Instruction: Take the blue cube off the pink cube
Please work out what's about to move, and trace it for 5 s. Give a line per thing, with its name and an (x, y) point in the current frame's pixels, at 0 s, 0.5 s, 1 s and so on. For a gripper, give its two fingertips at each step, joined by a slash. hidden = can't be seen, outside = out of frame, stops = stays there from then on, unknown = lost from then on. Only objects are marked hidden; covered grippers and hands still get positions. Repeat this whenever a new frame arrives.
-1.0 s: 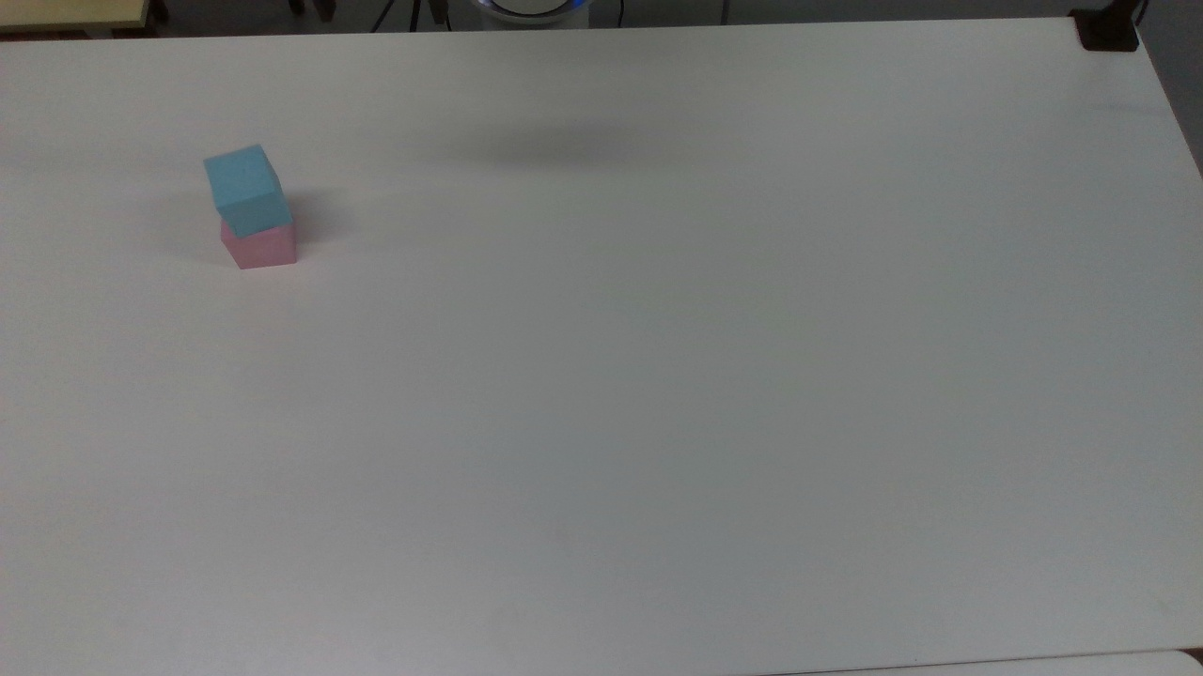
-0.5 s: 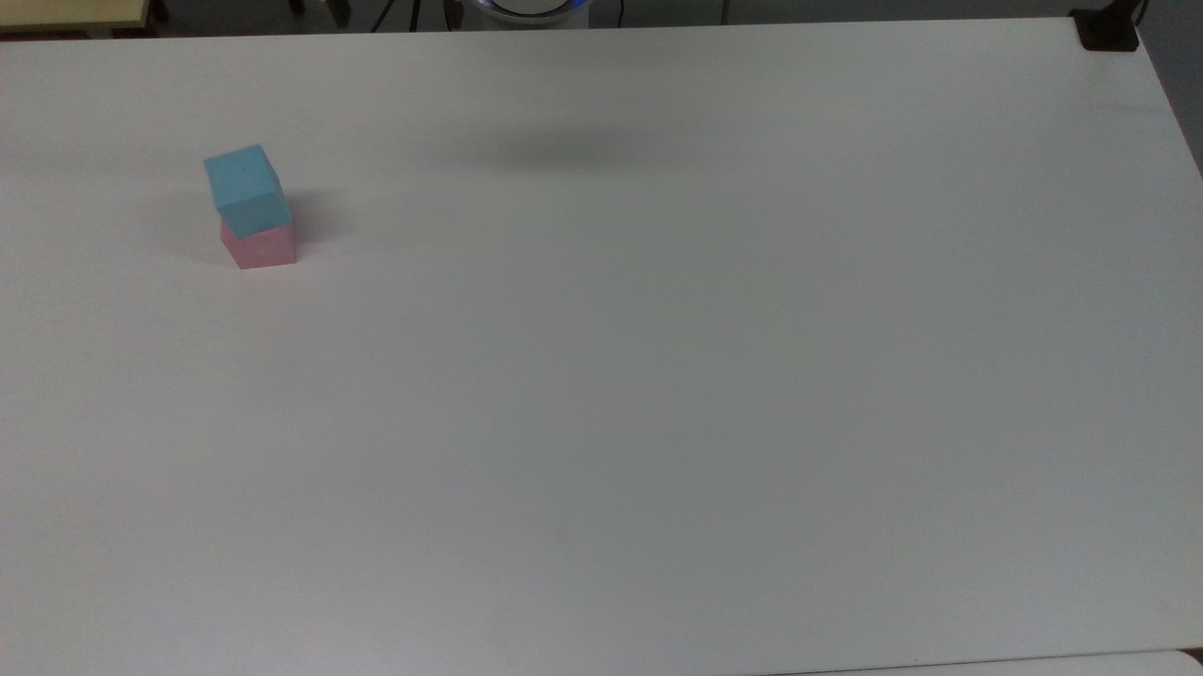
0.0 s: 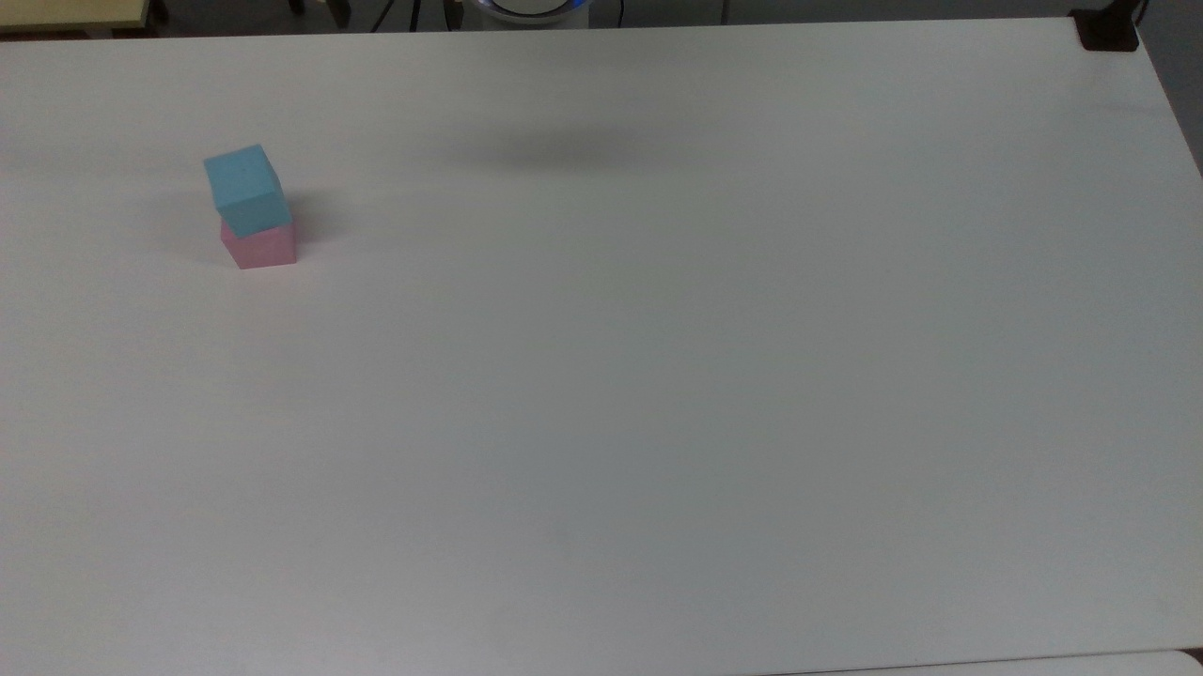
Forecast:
blue cube: (246, 190) (246, 190) (246, 190) (246, 190) (246, 190) (246, 190) (248, 190) (236, 166) (163, 97) (99, 80) (95, 130)
gripper: (350, 22)/(451, 24) (349, 25)/(452, 23) (260, 21)/(365, 22) (192, 97)/(290, 100) (210, 185)/(299, 186) (190, 177)/(279, 179) (211, 199)/(281, 200) (213, 180)/(268, 181) (136, 104)/(192, 104) (70, 90)/(124, 92) (76, 139)/(126, 143)

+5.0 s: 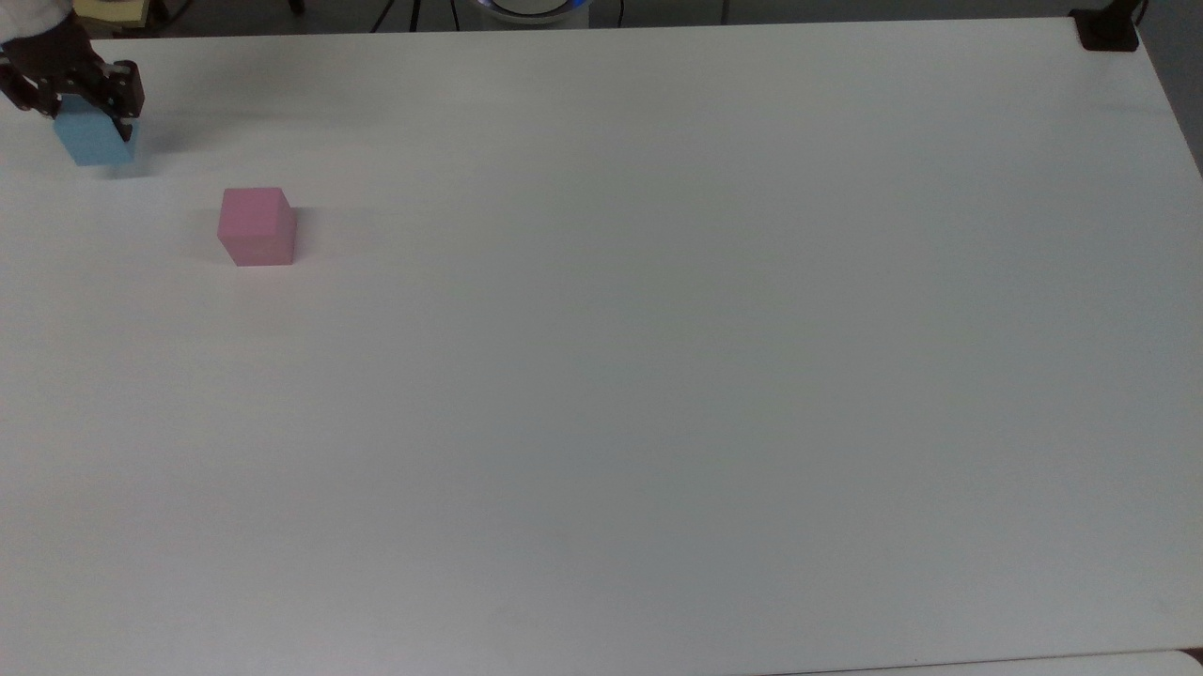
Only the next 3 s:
gripper: (73, 136)/(124, 141) (74, 154)/(129, 160) (40, 133)/(119, 144) (44, 29)/(126, 36) outside outside outside/(459, 2)

